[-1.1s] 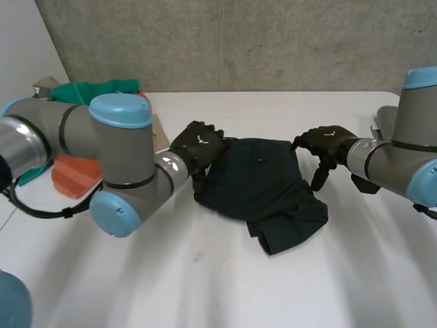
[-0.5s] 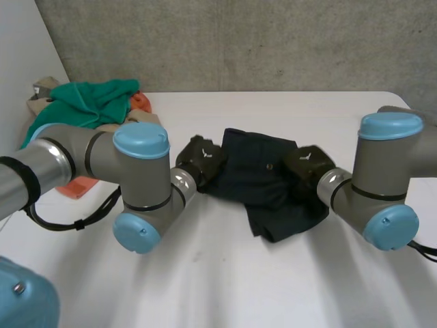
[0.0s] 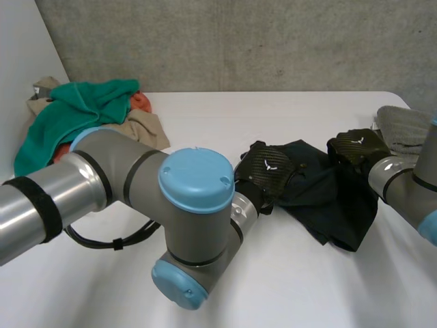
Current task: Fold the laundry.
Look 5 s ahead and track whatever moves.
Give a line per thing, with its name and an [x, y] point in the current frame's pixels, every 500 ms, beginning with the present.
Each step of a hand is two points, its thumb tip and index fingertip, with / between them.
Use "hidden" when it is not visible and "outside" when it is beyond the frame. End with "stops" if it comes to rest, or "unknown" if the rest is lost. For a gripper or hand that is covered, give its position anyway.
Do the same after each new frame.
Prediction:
dark navy shorts: [315, 189] [299, 124] [242, 173] [243, 190] [244, 208] [267, 218] [290, 227] [312, 237] [293, 168] [249, 94] [231, 151]
left robot hand: [269, 210]/[300, 176] [208, 77]/[226, 44] [223, 81]/[240, 44] [199, 138]/[216, 104] [175, 195]/[191, 164] [196, 185]/[217, 146] [217, 175]/[242, 127] [238, 165]/[268, 109] [263, 184]/[292, 150] outside [181, 209]/[195, 177]
right robot hand: [341, 179]/[330, 156] [315, 99]/[298, 70] [290, 153]/[279, 124] [307, 173]/[284, 131] [323, 193]/[289, 137] [320, 199]/[294, 151] [318, 205]/[300, 164] [315, 210]/[305, 178] [283, 217]/[263, 188] outside [293, 192]/[282, 157]

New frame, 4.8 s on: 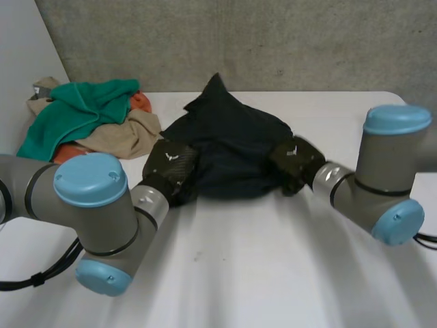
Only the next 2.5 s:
dark navy shorts: [229, 148] [234, 154] [242, 181] [246, 171] [234, 65] [239, 147]
left robot hand: [182, 201]/[197, 171] [180, 221]/[192, 186] [161, 249]/[180, 215] [145, 271]/[171, 239] outside [172, 195]/[190, 164]
right robot hand: [285, 192]/[272, 166] [304, 193]/[298, 144] [320, 219]/[307, 186] [333, 239]/[315, 219] outside [293, 172]/[276, 148]

